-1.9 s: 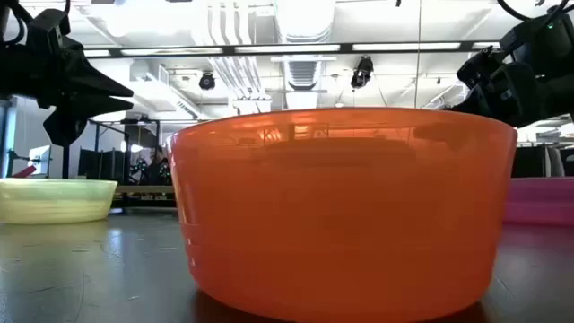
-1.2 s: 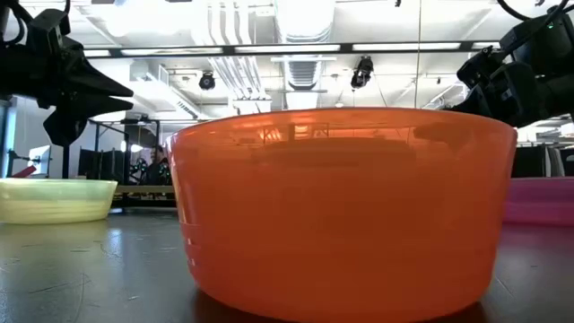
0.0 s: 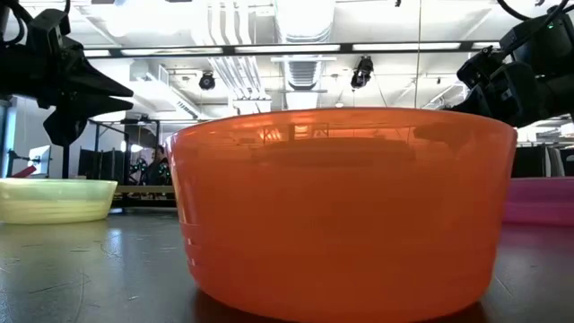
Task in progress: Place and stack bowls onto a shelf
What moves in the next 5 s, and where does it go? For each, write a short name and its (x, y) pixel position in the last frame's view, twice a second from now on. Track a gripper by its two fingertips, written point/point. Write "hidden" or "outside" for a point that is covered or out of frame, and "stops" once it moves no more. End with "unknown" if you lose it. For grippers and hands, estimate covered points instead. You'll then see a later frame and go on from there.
left gripper: (134, 106)/(134, 93) (134, 106)/(134, 93) (134, 106)/(134, 93) (134, 106)/(134, 93) (134, 106)/(134, 93) (134, 106)/(134, 93) (134, 106)/(134, 93) (133, 105)/(133, 93) (132, 105)/(132, 92) (133, 97)/(133, 84) (142, 96)/(144, 84)

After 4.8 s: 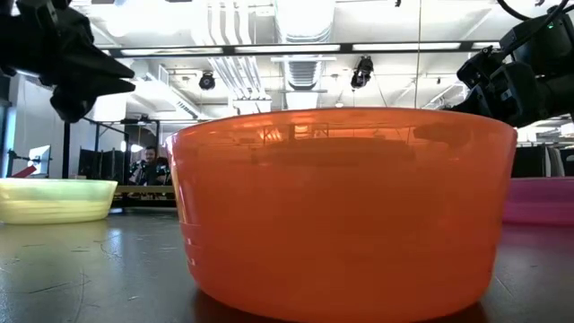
green bowl: hidden hidden hidden hidden hidden hidden hidden (210, 167) (185, 169) (153, 171) (128, 173)
left gripper: (135, 87)/(135, 74) (153, 109)/(157, 100) (171, 132)/(178, 126) (178, 156)/(195, 148) (179, 180)/(210, 166) (193, 199)/(221, 185) (206, 203)/(215, 196) (194, 173)/(199, 169) (178, 167)/(183, 164) (163, 170)/(167, 168) (154, 169)/(157, 167)

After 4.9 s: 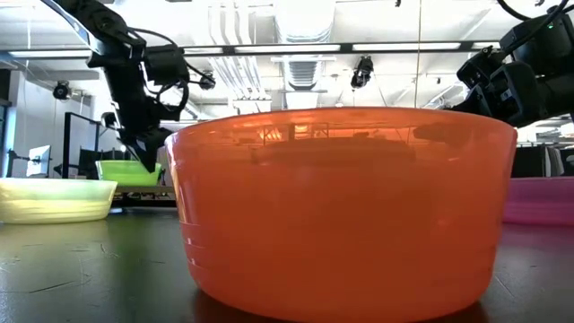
left gripper: (151, 172)/(154, 170) (166, 155)/(170, 152) (180, 137)/(187, 133) (190, 121)/(196, 116) (191, 107)/(196, 100) (203, 109)/(208, 101) (207, 104)/(212, 95) stops
right gripper: (434, 113)/(439, 123) (434, 113)/(439, 123) (434, 113)/(439, 123) (434, 113)/(439, 123) (434, 113)/(439, 123) (431, 113)/(437, 123) (409, 94)/(412, 112) (398, 85)/(402, 110) (428, 121)/(452, 141) (457, 157)/(502, 172) (477, 189)/(509, 191)

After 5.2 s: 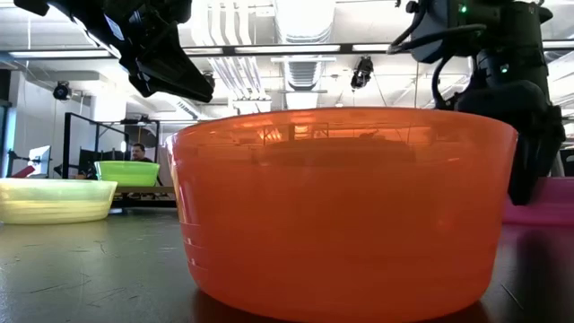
pink bowl: (552, 201) (553, 201) (554, 151) (502, 100) (450, 49) (407, 7) (397, 2) (376, 0) (354, 0) hidden (316, 20)
left gripper: (209, 102)/(213, 92) (209, 102)/(213, 92) (211, 99)/(215, 89) (166, 69)/(171, 59) (122, 39)/(126, 30) (86, 15)/(91, 6) outside outside outside outside outside
right gripper: (493, 201)/(519, 205) (524, 205)/(532, 206) (535, 115)/(545, 118) outside outside outside outside outside outside outside outside

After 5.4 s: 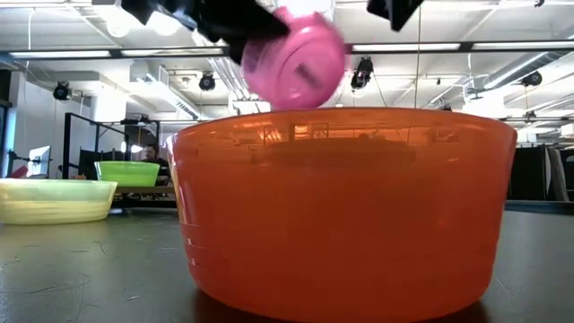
pink bowl: (294, 59) (214, 92) (151, 129) (132, 145) (131, 155) (130, 161) (127, 167) stops
left gripper: (287, 35)/(290, 29) (219, 86)/(222, 82) (165, 134)/(168, 132) (147, 154)/(150, 152) (144, 165)/(147, 164) (143, 163)/(147, 162) (143, 157)/(147, 155) (161, 136)/(167, 135) (112, 133)/(122, 130) (90, 159)/(100, 156) (80, 190)/(87, 188)
right gripper: (393, 30)/(398, 31) (399, 73)/(403, 74) (422, 95)/(427, 96) (441, 107)/(446, 107) (444, 109)/(449, 109) (444, 109)/(449, 109) (444, 109)/(449, 109) (454, 108)/(460, 109) (449, 106)/(456, 108) stops

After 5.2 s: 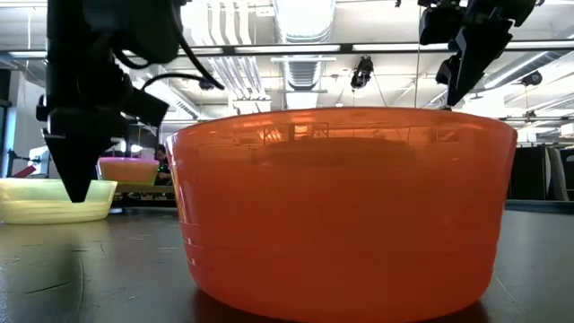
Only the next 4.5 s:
pale yellow bowl: (52, 201) (93, 168) (134, 135) (137, 128) (130, 140) (127, 153) (126, 165) stops
left gripper: (75, 203)/(82, 201) (111, 170)/(117, 168) (146, 138)/(151, 136) (153, 131)/(156, 129) (145, 145)/(149, 143) (142, 151)/(147, 151) (141, 155)/(146, 156) (169, 136)/(177, 135) (185, 104)/(196, 99) (173, 80)/(184, 69)
right gripper: (446, 105)/(451, 106) (445, 105)/(450, 106) (444, 105)/(449, 106) (444, 105)/(449, 106) (444, 105)/(449, 106) (444, 105)/(449, 106) (444, 105)/(449, 106) (438, 88)/(447, 90) (436, 42)/(449, 44) (429, 50)/(442, 50)

